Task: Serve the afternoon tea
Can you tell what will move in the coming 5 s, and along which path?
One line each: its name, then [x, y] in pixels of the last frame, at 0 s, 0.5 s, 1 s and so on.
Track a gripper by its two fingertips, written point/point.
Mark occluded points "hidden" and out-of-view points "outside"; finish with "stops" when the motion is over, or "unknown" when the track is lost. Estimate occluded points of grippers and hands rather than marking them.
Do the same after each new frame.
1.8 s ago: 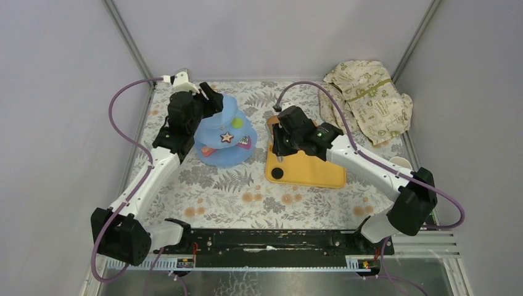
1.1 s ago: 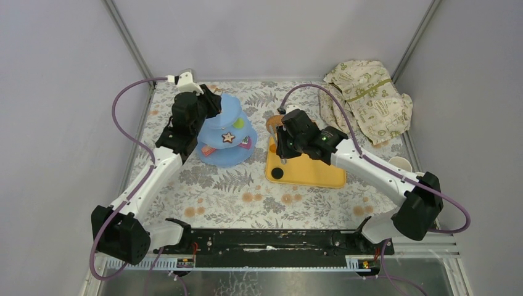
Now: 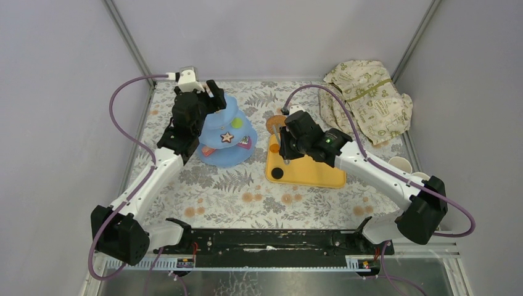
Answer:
star cookie: [227, 137] [227, 137] [229, 136] [233, 130] [237, 126] [239, 126] stops
pink cake slice: [208, 151] [208, 151] [209, 152] [218, 154] [225, 154] [227, 154] stops
purple cake wedge: [244, 142] [244, 142] [246, 141] [247, 134] [248, 129] hidden hidden hidden hidden hidden hidden
metal tongs: [284, 145] [284, 144] [284, 143] [286, 144] [288, 146] [290, 150] [292, 154] [294, 163] [292, 172] [288, 177] [294, 168]
left gripper: [213, 109]/[226, 105] [214, 111]/[223, 107] [215, 111]/[221, 108] [213, 110]/[218, 107] [214, 107]/[220, 104] [207, 100]/[227, 99] [200, 93]/[235, 94] [192, 98]/[233, 100] [194, 107]/[229, 108] [199, 113]/[227, 111] [199, 114]/[226, 112]
right gripper: [280, 155]/[292, 155] [281, 154]/[293, 154] [282, 154]/[293, 154] [284, 155]/[295, 155] [286, 157]/[297, 156] [288, 160]/[300, 159] [290, 164]/[302, 163] [291, 172]/[303, 170] [289, 181]/[302, 178] [287, 186]/[299, 183] [291, 176]/[303, 174]

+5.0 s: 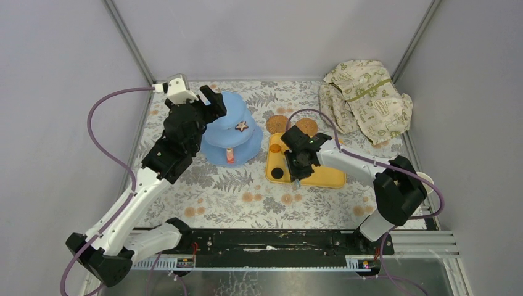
metal tongs: [294, 168] [302, 160] [302, 157] [300, 156] [300, 155] [301, 154] [299, 151] [298, 150] [299, 150] [300, 147] [289, 145]
right gripper: [291, 175]/[303, 173] [298, 167]/[310, 166] [299, 163]/[310, 162] [296, 161]/[308, 160] [296, 160]/[308, 159] [297, 159]/[309, 159] [295, 158]/[307, 156] [294, 156]/[306, 155] [295, 156]/[306, 155] [296, 154]/[307, 152] [286, 154]/[296, 152]

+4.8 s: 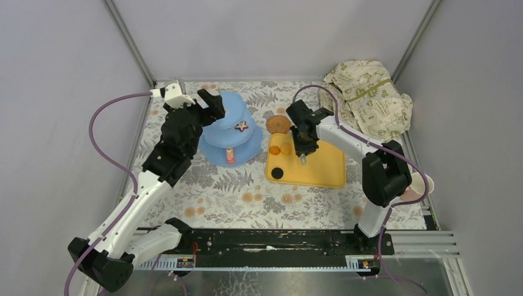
metal tongs: [300, 145] [267, 146] [241, 146] [233, 145] [228, 144] [228, 143] [228, 142] [228, 142] [228, 143] [234, 144] [243, 145]
left gripper: [199, 116]/[224, 114] [189, 117]/[210, 111] [182, 117]/[201, 112] [180, 118]/[198, 113] [177, 119]/[196, 114] [177, 119]/[195, 114] [177, 119]/[196, 114] [179, 119]/[198, 114] [180, 119]/[199, 114] [184, 117]/[203, 111] [190, 114]/[208, 108]
right gripper: [297, 152]/[307, 150] [264, 157]/[275, 154] [239, 158]/[249, 156] [231, 157]/[241, 154] [226, 155]/[236, 152] [225, 154]/[236, 151] [225, 153]/[237, 150] [224, 153]/[237, 150] [223, 152]/[238, 150] [231, 154]/[244, 151] [240, 155]/[253, 153]

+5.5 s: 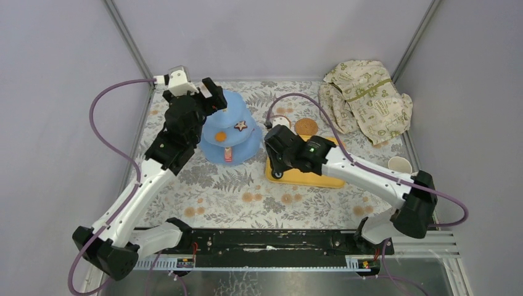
metal tongs: [275, 158] [288, 159] [291, 158] [292, 159] [292, 159] [293, 159] [293, 159] [293, 159] [293, 160] [295, 164] [295, 168]
left gripper: [203, 109]/[226, 105] [208, 80]/[224, 75] [217, 92]/[230, 88] [217, 95]/[228, 90] [217, 97]/[226, 93] [219, 98]/[229, 94] [216, 100]/[229, 96] [204, 112]/[216, 105] [197, 120]/[208, 110] [196, 121]/[208, 108] [197, 120]/[209, 105]
right gripper: [272, 168]/[285, 167] [288, 173]/[301, 172] [290, 173]/[303, 173] [291, 174]/[304, 173] [292, 175]/[305, 174] stops

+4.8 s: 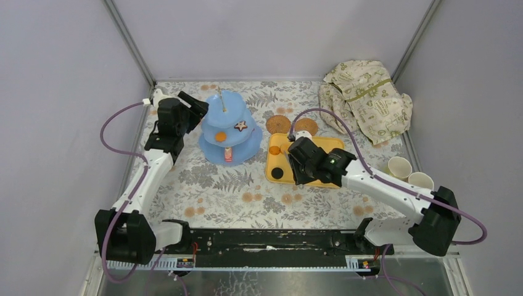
metal tongs: [297, 168] [293, 168] [293, 167] [293, 166] [293, 165] [293, 164] [293, 163] [293, 163] [293, 161] [293, 158] [293, 156]
left gripper: [196, 120]/[208, 105] [199, 119]/[211, 104] [202, 119]/[212, 106] [200, 122]/[208, 111] [198, 125]/[206, 112] [195, 127]/[204, 109] [188, 131]/[196, 108] stops
right gripper: [294, 179]/[307, 177] [290, 178]/[303, 176] [290, 176]/[303, 173] [290, 175]/[303, 172] [290, 172]/[303, 170] [290, 170]/[303, 168] [289, 170]/[302, 168] [289, 170]/[302, 168] [289, 168]/[301, 166] [290, 165]/[301, 163] [290, 162]/[301, 160]

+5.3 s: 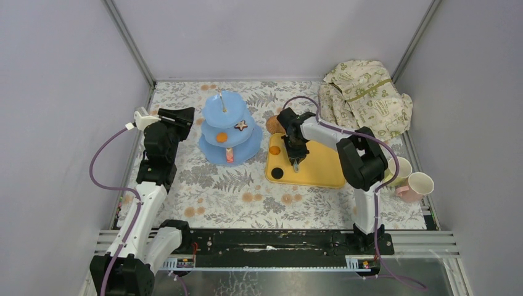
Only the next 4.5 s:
round orange biscuit: hidden hidden [268, 110] [243, 109] [230, 109] [228, 111] [228, 112] stops
metal tongs: [293, 154] [296, 148] [274, 130] [250, 128] [239, 128] stops
right gripper: [290, 160]/[301, 159] [293, 155]/[303, 154] [273, 138]/[284, 135] [250, 137]/[261, 134] [238, 137]/[249, 134] [236, 137]/[246, 134] stops

